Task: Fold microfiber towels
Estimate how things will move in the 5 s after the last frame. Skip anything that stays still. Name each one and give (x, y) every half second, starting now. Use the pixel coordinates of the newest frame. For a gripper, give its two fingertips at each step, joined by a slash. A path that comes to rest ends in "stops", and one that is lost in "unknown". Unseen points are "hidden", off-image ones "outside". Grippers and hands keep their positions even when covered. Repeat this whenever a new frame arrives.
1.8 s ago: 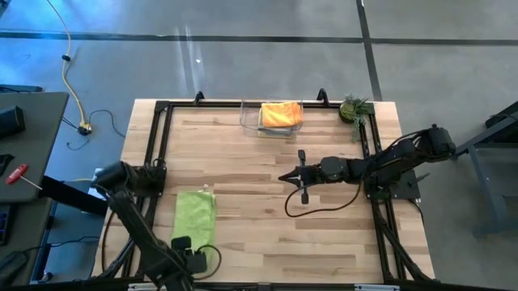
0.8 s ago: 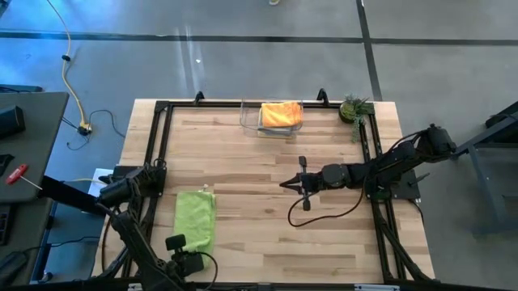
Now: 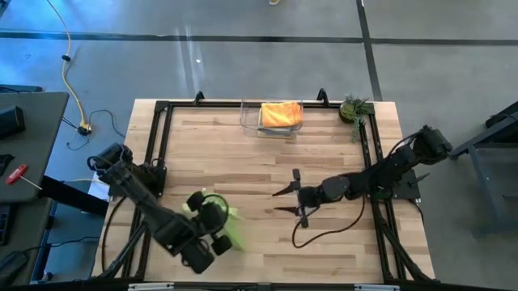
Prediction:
green microfiber towel: (215, 222) (229, 217) (232, 217) (244, 207) (270, 195) (276, 199) (271, 206) stops
robot's left gripper: (226, 214)/(226, 214) (238, 206)/(238, 206) (239, 207)/(239, 207) (213, 218)/(215, 225) (202, 220)/(202, 220) (201, 222)/(201, 222) (204, 219)/(205, 221) (230, 228)/(230, 228) (263, 211)/(263, 214) (277, 194)/(278, 204) (280, 194)/(283, 203)
robot's right gripper: (275, 208)/(273, 197) (252, 221)/(250, 206) (245, 208)/(245, 208) (254, 189)/(254, 189) (267, 171)/(267, 171) (238, 212)/(238, 212) (255, 220)/(251, 213) (281, 208)/(281, 208) (292, 196)/(292, 196) (289, 193)/(289, 193) (288, 193)/(288, 193)

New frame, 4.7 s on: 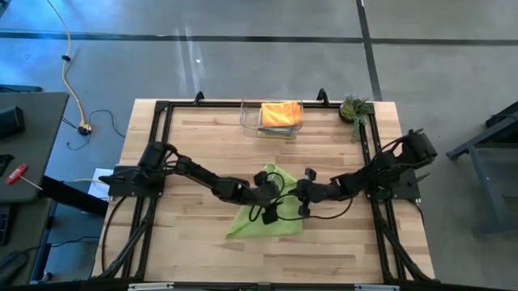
robot's left gripper: (279, 193)/(281, 202) (278, 193)/(280, 199) (280, 193)/(280, 193) (262, 186)/(262, 186) (244, 174)/(244, 174) (236, 166)/(236, 166) (235, 181)/(236, 185) (238, 193)/(238, 193) (239, 193)/(239, 193) (245, 174)/(245, 174) (247, 169)/(247, 169)
robot's right gripper: (289, 193)/(289, 193) (288, 193)/(288, 193) (291, 193)/(291, 193) (295, 201)/(295, 201) (298, 209)/(298, 209) (297, 209)/(297, 209) (294, 202)/(296, 194) (290, 198)/(294, 191) (290, 196)/(290, 195) (299, 180)/(299, 179) (306, 174)/(306, 174)

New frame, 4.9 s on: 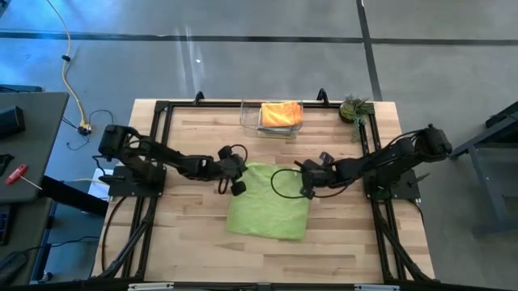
robot's left gripper: (247, 169)/(247, 169) (243, 170)/(243, 170) (241, 172)/(241, 172) (251, 170)/(251, 170) (243, 178)/(243, 178) (236, 164)/(238, 167) (238, 158)/(242, 164) (240, 163)/(241, 166) (246, 164)/(246, 164) (248, 159)/(248, 159) (249, 166)/(249, 166)
robot's right gripper: (305, 174)/(305, 174) (310, 169)/(310, 169) (309, 167)/(313, 160) (303, 184)/(303, 184) (300, 197)/(300, 196) (308, 186)/(310, 183) (307, 168)/(314, 165) (306, 167)/(312, 165) (306, 171)/(311, 167) (308, 170)/(313, 161) (301, 169)/(301, 159)

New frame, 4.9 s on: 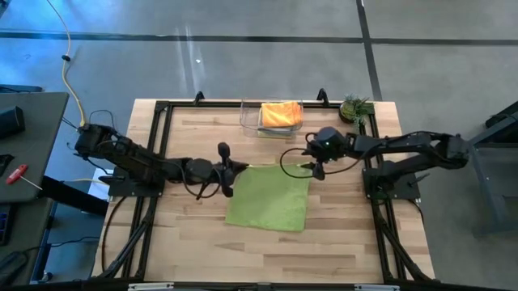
green microfiber towel: (269, 196) (269, 198) (269, 198) (265, 192) (264, 199) (262, 204) (261, 207) (259, 209) stops
robot's left gripper: (249, 166)/(249, 166) (248, 166)/(248, 166) (248, 166)/(248, 166) (242, 159)/(242, 159) (237, 174)/(237, 174) (231, 192)/(231, 192) (223, 206)/(223, 206) (220, 217)/(219, 217) (220, 221)/(218, 227) stops
robot's right gripper: (301, 167)/(301, 156) (303, 177)/(302, 170) (308, 174)/(308, 172) (302, 170)/(302, 169) (298, 185)/(298, 185) (297, 198)/(297, 198) (298, 211)/(298, 211) (298, 216)/(298, 216) (298, 222)/(298, 214) (296, 226)/(295, 222) (295, 217)/(295, 217)

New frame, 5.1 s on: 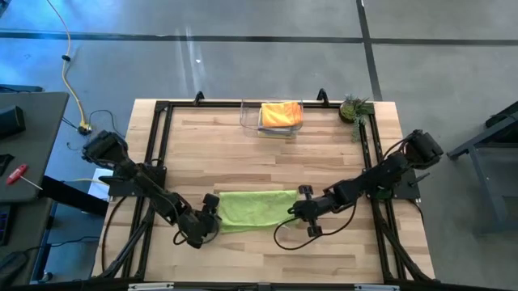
robot's left gripper: (221, 220)/(218, 228) (221, 220)/(220, 221) (223, 226)/(223, 226) (224, 228)/(222, 231) (218, 226)/(216, 233) (227, 207)/(227, 207) (229, 200)/(229, 200) (231, 210)/(231, 210) (239, 205)/(239, 205) (231, 207)/(231, 207) (230, 217)/(230, 217)
robot's right gripper: (295, 217)/(295, 217) (296, 216)/(296, 216) (299, 210)/(299, 210) (300, 218)/(299, 211) (296, 220)/(295, 212) (285, 203)/(285, 203) (292, 189)/(292, 189) (283, 163)/(283, 163) (290, 190)/(290, 190) (295, 194)/(295, 194) (288, 188)/(288, 188)

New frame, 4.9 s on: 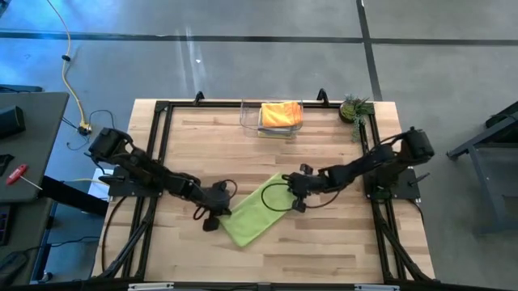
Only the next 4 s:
green microfiber towel: (260, 209) (265, 200) (266, 200) (267, 200) (273, 200) stops
robot's left gripper: (230, 214)/(230, 214) (235, 222)/(235, 222) (235, 223)/(235, 223) (235, 224)/(235, 225) (250, 234)/(250, 234) (251, 239)/(251, 239) (246, 237)/(245, 239) (246, 235)/(245, 239) (248, 232)/(243, 241)
robot's right gripper: (288, 191)/(288, 191) (284, 167)/(284, 167) (279, 183)/(279, 183) (279, 204)/(279, 204) (285, 225)/(285, 223) (295, 247)/(293, 236) (293, 243)/(289, 234) (290, 240)/(290, 239) (283, 235)/(283, 235)

